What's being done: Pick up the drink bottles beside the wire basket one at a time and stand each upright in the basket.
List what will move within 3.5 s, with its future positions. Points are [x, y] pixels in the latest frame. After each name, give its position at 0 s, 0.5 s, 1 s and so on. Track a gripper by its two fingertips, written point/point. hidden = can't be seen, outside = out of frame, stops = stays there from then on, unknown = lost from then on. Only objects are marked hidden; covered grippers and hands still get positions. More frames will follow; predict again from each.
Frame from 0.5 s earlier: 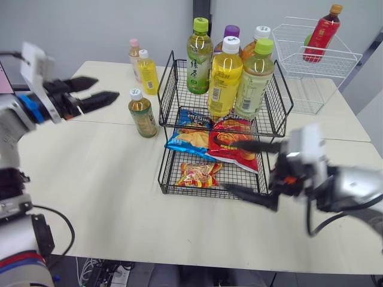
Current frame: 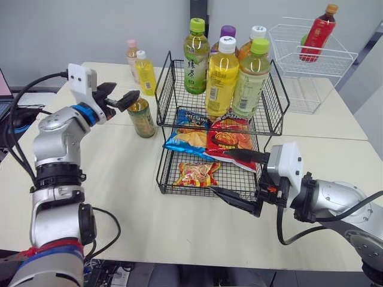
white-capped tea bottle with dark green label: [142, 115] [133, 112] [124, 109] [121, 29] [177, 44] [189, 71] stops
left gripper: [117, 84]/[139, 91] [117, 83]/[134, 91] [117, 83]/[128, 90] outside [172, 0]/[185, 2] [186, 30]/[200, 44] [175, 29]/[188, 46] [168, 29]/[181, 48]
right gripper: [223, 152]/[209, 187] [234, 142]/[217, 177] [245, 132]/[226, 166] [256, 136]/[236, 172] [269, 121]/[245, 154] [275, 109]/[245, 138] [272, 110]/[243, 138] [270, 110]/[241, 139]

